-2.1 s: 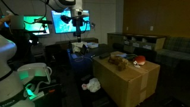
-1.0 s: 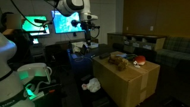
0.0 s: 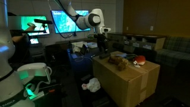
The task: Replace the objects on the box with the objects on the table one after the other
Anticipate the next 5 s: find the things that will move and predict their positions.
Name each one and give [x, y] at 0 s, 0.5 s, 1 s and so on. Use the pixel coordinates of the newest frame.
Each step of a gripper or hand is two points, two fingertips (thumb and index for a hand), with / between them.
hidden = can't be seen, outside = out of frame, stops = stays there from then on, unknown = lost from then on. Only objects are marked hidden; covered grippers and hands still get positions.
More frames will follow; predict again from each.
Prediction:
brown plush animal: [119, 62] [119, 63] [120, 63] [121, 64] [121, 64] [117, 62] [113, 60] [109, 64] [108, 82] [112, 104] hidden
human hand: [32, 26]/[35, 27] [31, 29]/[34, 30] [31, 32]/[34, 34] [31, 33]/[34, 34] [28, 33]/[31, 35] outside outside outside outside outside outside
gripper: [106, 53]/[101, 52] [113, 56]/[108, 54] [119, 60]/[112, 58] [121, 62]/[115, 60] [121, 64]/[118, 63] [119, 64]/[118, 63] [116, 60]/[115, 59] [109, 60]/[109, 60] [112, 79]/[112, 77] [119, 101]/[119, 98] outside

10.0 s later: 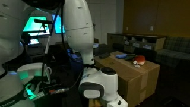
white towel: hidden [109, 104] [110, 94] [114, 68] [114, 47] [118, 42] [121, 52] [121, 60] [118, 62] [116, 62] [116, 63]
human hand: outside outside outside [9, 10]/[13, 12] [12, 7]/[16, 10] [19, 13]/[23, 15] [24, 20]/[28, 22] [24, 26]/[28, 28] [25, 29]/[29, 30] [25, 29]/[28, 30] [24, 29]/[27, 30]
gripper: outside outside [113, 91]/[113, 88] [117, 62]/[116, 61] [116, 37]/[116, 37] [120, 33]/[119, 33] [124, 46]/[123, 46] [123, 57]/[122, 56] [118, 61]/[117, 60] [115, 61]/[114, 60] [115, 57]/[112, 55]

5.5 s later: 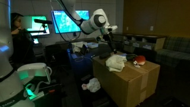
red plush radish with green leaves: [137, 60] [137, 60] [137, 60] [137, 60] [137, 60] [140, 60] [144, 61] [146, 60] [147, 60] [147, 59] [144, 51]
human hand: [23, 29]/[26, 30] [29, 26]/[32, 27] [34, 24]/[37, 25] [36, 28]/[40, 30] [38, 32]/[41, 33] [37, 32]/[40, 34] [37, 33]/[40, 35] [37, 34]/[40, 36] [37, 34]/[39, 36] outside outside
gripper: [116, 53]/[113, 51] [119, 50]/[115, 48] [121, 49]/[117, 47] [122, 46]/[118, 44] [134, 57]/[130, 54] [139, 60]/[135, 57] [145, 62]/[140, 58] [147, 63]/[143, 61] [146, 62]/[145, 62] [146, 61]/[145, 61] [144, 54]/[143, 54]

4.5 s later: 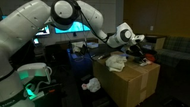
red plush radish with green leaves: [147, 59] [144, 52] [141, 44] [131, 36] [111, 34] [95, 46] [94, 64] [106, 85] [116, 99] [116, 104] [113, 106]
human hand: outside outside outside outside [4, 16]/[7, 18] [4, 24]/[7, 26] [4, 30]/[7, 31] outside outside outside outside
gripper: [146, 61]/[145, 61] [144, 55]/[144, 55] [140, 47]/[139, 47] [129, 38]/[129, 38] [108, 35]/[108, 35] [91, 47]/[91, 47] [88, 62]/[88, 62] [101, 86]/[102, 85] [112, 99]/[112, 98] [112, 106]/[112, 105] outside

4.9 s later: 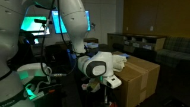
red plush radish with green leaves: [113, 106] hidden hidden hidden hidden [118, 104] stops
gripper: outside outside outside outside/[120, 106] outside/[111, 102] [92, 103]/[95, 93] [89, 95]/[89, 86] [96, 96]/[93, 88] [98, 102]/[94, 93] [96, 106]/[92, 96] [96, 106]/[92, 97]

